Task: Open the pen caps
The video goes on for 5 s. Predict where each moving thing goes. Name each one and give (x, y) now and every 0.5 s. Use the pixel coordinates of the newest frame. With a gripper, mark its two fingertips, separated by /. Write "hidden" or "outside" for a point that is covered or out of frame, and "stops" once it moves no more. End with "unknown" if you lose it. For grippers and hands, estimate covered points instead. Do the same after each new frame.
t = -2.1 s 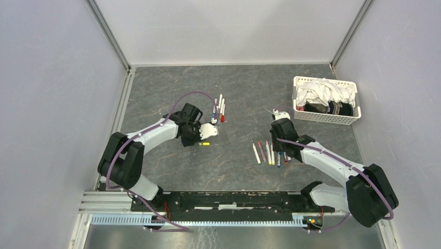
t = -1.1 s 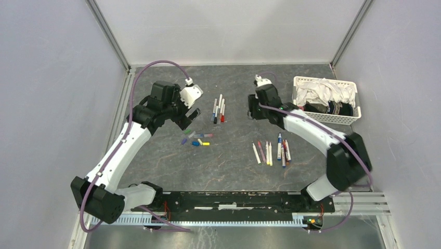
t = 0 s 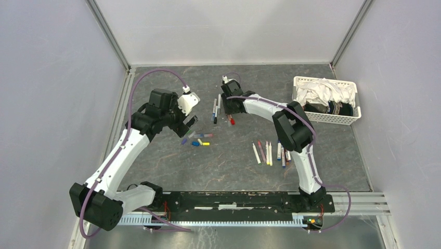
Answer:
white marker with red tip: (229, 115) (234, 126) (234, 127) (230, 122) (225, 114) (208, 117) (205, 114) (202, 114) hidden hidden hidden
red cap: (232, 122) (238, 132) (237, 133) (232, 129) (226, 124) (209, 128) (202, 124) (197, 122) hidden hidden hidden
brown cap: (229, 120) (232, 129) (232, 129) (232, 129) (232, 129) hidden hidden hidden hidden hidden hidden
clear pen cap: (226, 123) (230, 132) (230, 132) (230, 132) (230, 132) (230, 132) hidden hidden hidden hidden hidden
robot's left gripper: (176, 111)/(190, 127) (179, 112)/(192, 128) (180, 114)/(192, 129) (179, 114)/(192, 130) (185, 117)/(198, 131) (198, 120)/(208, 133) (205, 126)/(208, 132) (199, 127)/(200, 127) (186, 140)/(186, 142) (186, 141)/(186, 143) (185, 145)/(185, 146)
robot's right gripper: (227, 112)/(231, 111) (228, 124)/(236, 122) (235, 119)/(239, 119) (236, 123)/(239, 122) (238, 116)/(238, 116) (208, 113)/(208, 113) (204, 112)/(204, 112) (206, 114)/(213, 114) (202, 116)/(210, 113) (190, 150)/(196, 148) (187, 150)/(189, 150)

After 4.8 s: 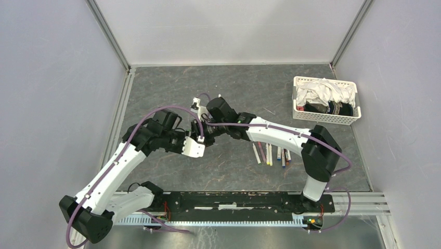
white marker with red tip: hidden hidden (236, 159) (267, 156) (274, 152) stops
white marker with brown tip: hidden hidden (230, 120) (230, 120) (230, 120) (230, 120) (230, 120) (231, 120) (233, 121) (219, 112) (210, 108)
brown cap: hidden hidden (232, 129) (232, 129) (232, 129) (232, 129) (232, 129) (234, 129) (236, 129) (220, 123) (209, 120)
robot's left gripper: (186, 143)/(186, 144) (186, 144)/(186, 145) (181, 130)/(181, 131) (191, 129)/(191, 133) (194, 127)/(195, 139) (199, 113)/(206, 130) (193, 116)/(205, 130) (189, 119)/(202, 132) (189, 116)/(203, 130) (197, 115)/(211, 127) (209, 119)/(216, 127)
robot's right gripper: (187, 151)/(190, 150) (190, 150)/(190, 150) (230, 164)/(230, 164) (262, 148)/(262, 148) (272, 145)/(275, 145) (252, 123)/(267, 121) (230, 111)/(235, 110) (230, 112)/(233, 111) (232, 112)/(232, 112) (215, 93)/(215, 93) (210, 96)/(210, 96)

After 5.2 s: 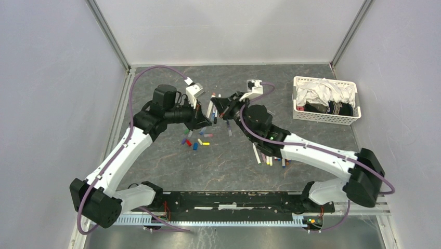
white marker with brown tip: (210, 109) (210, 117) (213, 136) (214, 147) hidden hidden hidden hidden hidden (216, 153) (221, 153)
robot's left gripper: (211, 122)/(212, 123) (207, 128)/(207, 128) (204, 144)/(204, 145) (205, 151)/(205, 152) (203, 152)/(203, 153) (202, 146)/(201, 153) (203, 148)/(202, 151) (205, 148)/(204, 153) (205, 150)/(204, 152) (203, 152)/(203, 154) (208, 146)/(207, 148)
robot's right gripper: (215, 97)/(215, 97) (225, 126)/(236, 125) (237, 159)/(250, 155) (220, 155)/(231, 149) (212, 153)/(218, 149) (211, 155)/(212, 154) (216, 156)/(217, 156) (214, 155)/(215, 155) (212, 156)/(215, 153) (206, 152)/(206, 152) (213, 151)/(213, 151)

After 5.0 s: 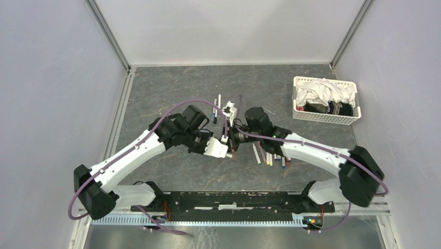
white marker with brown tip: (221, 153) (252, 164) (262, 149) (261, 148) stops
dark purple pen: hidden (227, 122) (227, 122) (227, 122) (227, 122) (227, 122) (227, 121) (227, 104) (217, 107) (213, 111) (211, 117)
clear pen cap: hidden (230, 132) (230, 132) (230, 132) (230, 132) (230, 132) (230, 132) (228, 118) (215, 120) (207, 122) (203, 122)
robot's left gripper: (207, 146)/(207, 148) (190, 130)/(190, 132) (195, 136)/(195, 138) (197, 130)/(198, 137) (181, 92)/(193, 109) (173, 101)/(188, 117) (176, 106)/(191, 121) (189, 114)/(202, 128) (201, 117)/(211, 129) (209, 124)/(209, 124) (196, 135)/(196, 135)
robot's right gripper: (213, 152)/(213, 151) (243, 155)/(243, 155) (263, 141)/(263, 141) (264, 140)/(264, 140) (255, 128)/(264, 127) (224, 116)/(231, 114) (229, 119)/(229, 119) (227, 101)/(227, 101) (212, 105)/(212, 105) (213, 105)/(213, 105) (228, 100)/(239, 99)

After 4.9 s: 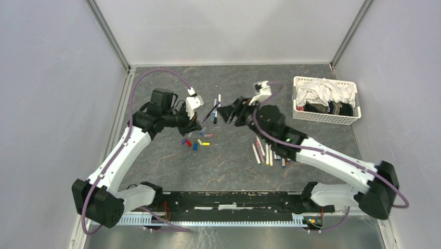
dark purple pen: (210, 114) (213, 127) (215, 139) (237, 154) (259, 152) (264, 140) (264, 142) stops
clear pen cap: (203, 122) hidden hidden hidden hidden hidden hidden (195, 135) hidden hidden hidden
grey cap: (219, 111) hidden hidden hidden (219, 111) (219, 111) (219, 111) (219, 111) (220, 111) (221, 111) (228, 114)
robot's left gripper: (201, 127)/(201, 127) (195, 144)/(195, 144) (195, 142)/(195, 142) (196, 139)/(196, 139) (182, 128)/(182, 128) (192, 136)/(192, 137) (193, 125)/(199, 141) (189, 102)/(200, 116) (184, 114)/(196, 128) (184, 120)/(196, 135) (184, 120)/(197, 134)
robot's right gripper: (218, 107)/(229, 107) (209, 126)/(217, 124) (204, 148)/(207, 147) (211, 147)/(211, 147) (252, 158)/(252, 158) (265, 135)/(265, 135) (264, 141)/(268, 140) (252, 117)/(259, 116) (221, 104)/(228, 103) (220, 100)/(226, 99) (229, 103)/(229, 103)

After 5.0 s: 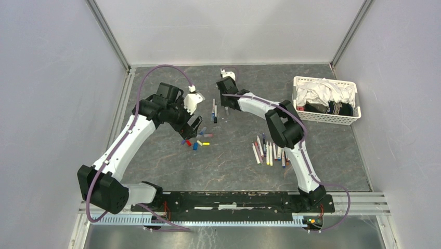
white marker with grey tip: (226, 106) (228, 111) (213, 111) (211, 117) (210, 129) hidden hidden hidden hidden (270, 147) (271, 147)
grey cap: (227, 113) (229, 123) (212, 123) (205, 126) (199, 134) hidden hidden hidden hidden hidden (201, 139)
robot's left gripper: (184, 121)/(196, 135) (193, 117)/(206, 128) (207, 123)/(214, 132) (211, 130)/(211, 130) (199, 135)/(199, 135) (196, 146)/(196, 146) (196, 146)/(196, 146) (202, 138)/(202, 138) (192, 134)/(192, 134) (196, 137)/(197, 141) (195, 106)/(203, 122)
robot's right gripper: (227, 101)/(227, 101) (228, 107)/(228, 107) (214, 106)/(214, 106) (216, 109)/(217, 110) (220, 105)/(230, 105) (212, 129)/(218, 128) (205, 151)/(207, 150) (222, 150)/(223, 149) (253, 147)/(254, 147) (270, 143)/(271, 143) (270, 145)/(276, 145)

